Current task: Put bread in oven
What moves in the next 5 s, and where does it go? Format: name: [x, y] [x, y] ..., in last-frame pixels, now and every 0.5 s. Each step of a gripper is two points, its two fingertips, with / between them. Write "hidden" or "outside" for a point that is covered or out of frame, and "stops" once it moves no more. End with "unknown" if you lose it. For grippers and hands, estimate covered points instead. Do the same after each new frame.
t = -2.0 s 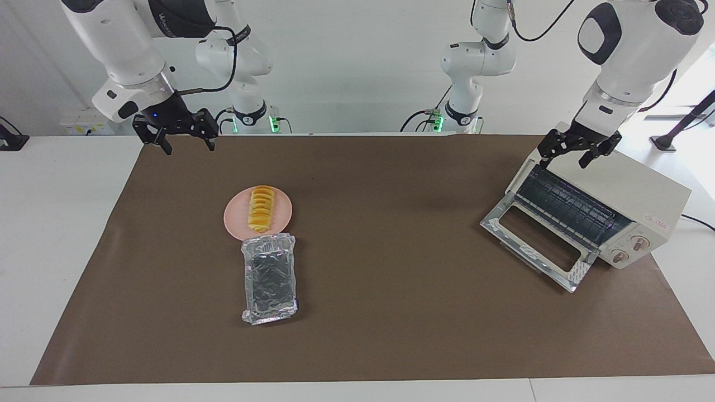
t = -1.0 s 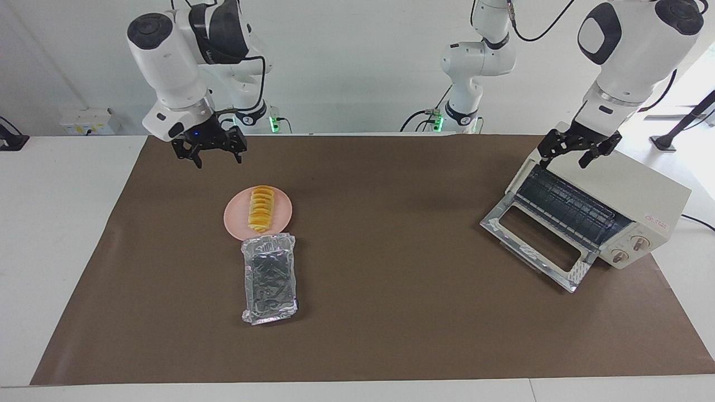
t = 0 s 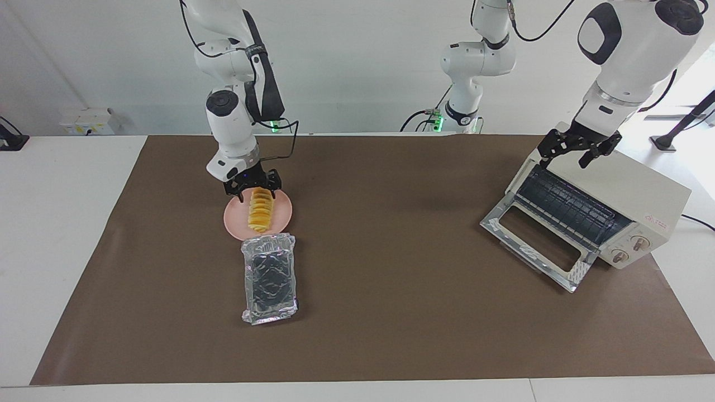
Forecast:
yellow ridged bread: [260, 209] [260, 209] [260, 209] [260, 210] [257, 211] [254, 209] [254, 228] [258, 272] [267, 278] [275, 280] [275, 280]
robot's right gripper: [243, 201]/[273, 198] [246, 209]/[275, 205] [247, 212]/[273, 209] [257, 215]/[265, 214] [256, 214]/[260, 213] [252, 207]/[256, 207] [253, 229]/[257, 229] [257, 270]/[261, 269] [266, 281]/[270, 280] [258, 280]/[277, 276] [237, 276]/[271, 268]

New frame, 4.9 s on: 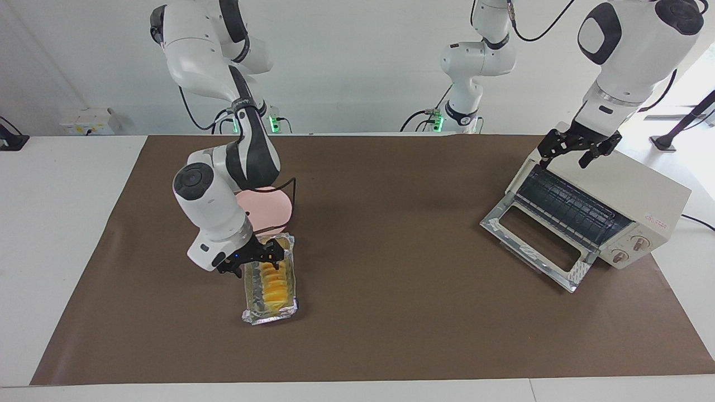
yellow ridged bread: [275, 280] [275, 280] [275, 280] [272, 279] [295, 264] [353, 241] [404, 227] [403, 236] stops
foil tray: [269, 278] [269, 278] [269, 278] [268, 278] [293, 263] [353, 239] [406, 225] [404, 232] stops
robot's right gripper: [241, 275]/[275, 268] [229, 284]/[263, 276] [234, 285]/[254, 280] [245, 283]/[245, 283] [255, 271]/[256, 270] [330, 241]/[330, 241] [386, 223]/[387, 223] [380, 235]/[381, 235] [364, 234]/[385, 233] [297, 224]/[331, 224] [231, 215]/[269, 208]

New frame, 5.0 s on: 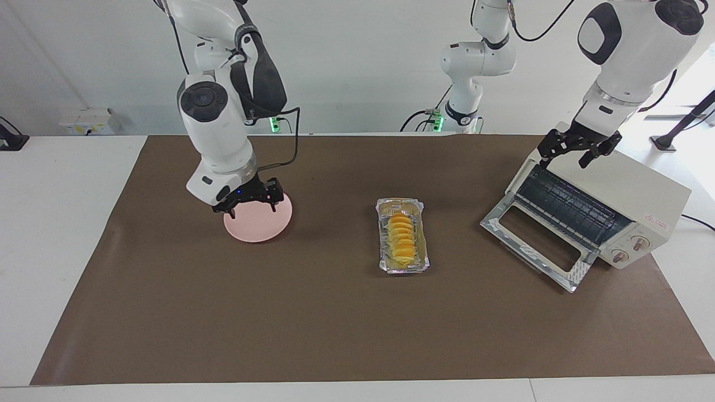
robot's left gripper: [545, 166]/[582, 165] [545, 166]/[582, 165] [545, 166]/[582, 165] [545, 166]/[582, 165] [534, 166]/[572, 166] [489, 172]/[527, 172] [397, 203]/[431, 202] [361, 219]/[391, 217] [365, 226]/[387, 224] [370, 234]/[387, 232] [378, 234]/[379, 234]
robot's right gripper: [234, 215]/[271, 209] [185, 187]/[224, 179] [164, 156]/[204, 151] [159, 148]/[199, 143] [157, 140]/[197, 135] stops

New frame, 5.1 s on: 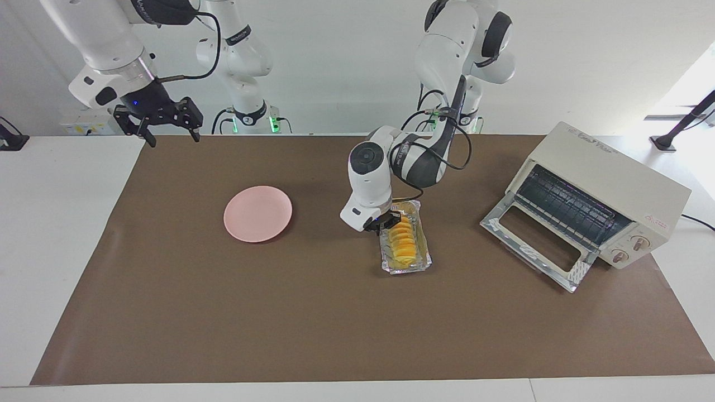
yellow ridged bread: [402, 239] [450, 240] [498, 241] [545, 242] [556, 230] [556, 218] [555, 212] [559, 214] [568, 212] stops
foil tray: [403, 237] [452, 238] [501, 239] [550, 240] [560, 228] [559, 216] [559, 210] [564, 212] [571, 211] stops
robot's left gripper: [380, 235]/[380, 235] [416, 242]/[417, 242] [492, 255]/[492, 255] [531, 253]/[531, 252] [543, 241]/[543, 240] [538, 225]/[538, 224] [537, 219]/[537, 218] [547, 223]/[547, 222] [558, 220]/[558, 220] [558, 216]/[558, 216] [556, 213]/[556, 213]

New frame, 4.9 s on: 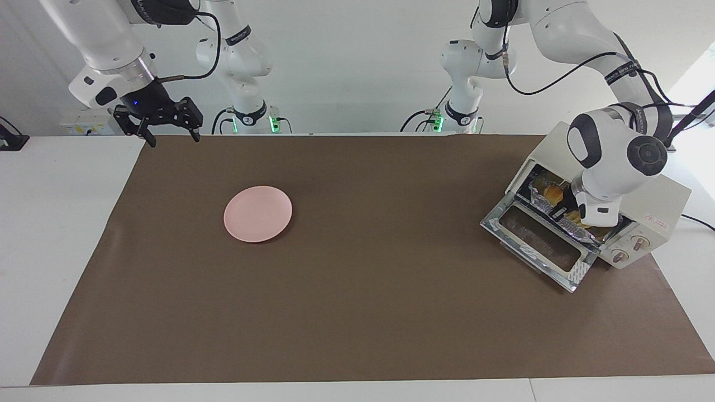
robot's left gripper: [555, 213]/[556, 213] [555, 214]/[557, 212] [546, 223]/[565, 206] [545, 226]/[567, 205] [541, 228]/[564, 208] [552, 218]/[580, 203] [571, 177]/[605, 170] [564, 172]/[598, 167] [543, 170]/[579, 168] [532, 166]/[568, 164] [531, 164]/[567, 163]

